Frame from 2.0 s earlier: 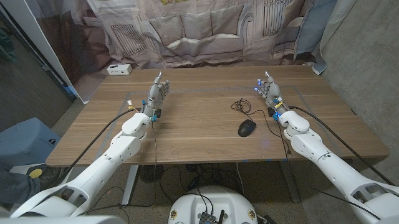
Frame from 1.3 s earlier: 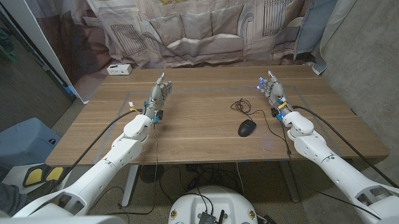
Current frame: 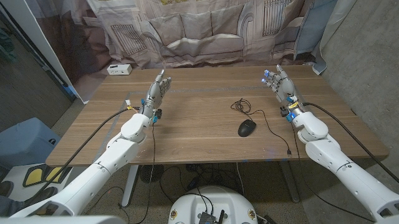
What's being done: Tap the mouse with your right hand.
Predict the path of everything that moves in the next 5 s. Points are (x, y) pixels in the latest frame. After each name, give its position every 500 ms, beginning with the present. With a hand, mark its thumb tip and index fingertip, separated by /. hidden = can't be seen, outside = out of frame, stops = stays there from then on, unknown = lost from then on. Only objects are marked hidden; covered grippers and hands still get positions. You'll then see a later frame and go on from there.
left robot hand: (163, 70)/(170, 78) (162, 67)/(170, 76) (163, 67)/(170, 75) (163, 67)/(170, 76) (165, 68)/(171, 77) (166, 68)/(173, 76) (168, 68)/(174, 75) (170, 66)/(176, 74) (172, 66)/(177, 73) (173, 67)/(178, 73) (175, 67)/(180, 74)
right robot hand: (278, 65)/(266, 72) (281, 67)/(269, 72) (283, 69)/(271, 73) (285, 73)/(273, 76) (288, 77)/(274, 80) (289, 81)/(276, 83) (287, 85)/(276, 86) (283, 89)/(276, 87) (278, 92)/(275, 88) (274, 95)/(275, 87) (270, 98)/(275, 87)

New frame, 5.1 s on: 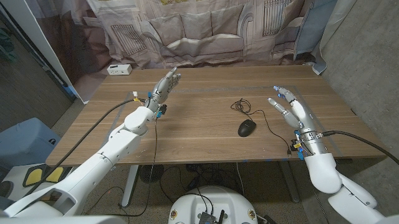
right robot hand: (269, 99)/(275, 87) (262, 102)/(270, 87) (256, 105)/(265, 88) (252, 106)/(261, 91) (250, 107)/(258, 95) (248, 108)/(257, 97) (246, 110)/(255, 100) (245, 111)/(253, 102) (244, 112)/(251, 104) (243, 114)/(250, 106) (242, 115)/(248, 109)

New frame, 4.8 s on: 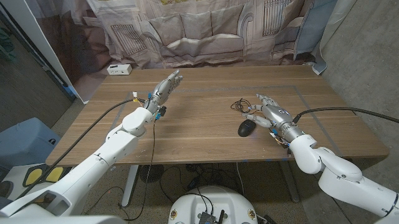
right robot hand: (243, 114)/(249, 108) (241, 117)/(247, 110) (241, 117)/(246, 112) (240, 119)/(246, 114) (241, 120)/(247, 115) (241, 122)/(247, 118) (241, 123)/(246, 120) stops

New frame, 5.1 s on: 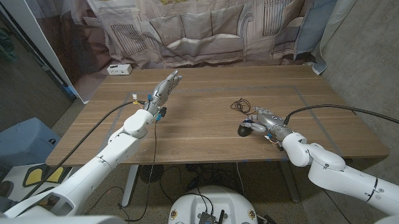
right robot hand: (241, 124)/(244, 121) (241, 123)/(246, 118) (241, 122)/(245, 113) (242, 120)/(247, 104) (243, 116)/(249, 99) (241, 111)/(251, 96) (244, 103)/(254, 91) (247, 94)/(255, 85) (248, 88)/(255, 82) (251, 81)/(255, 78) (255, 75)/(257, 76)

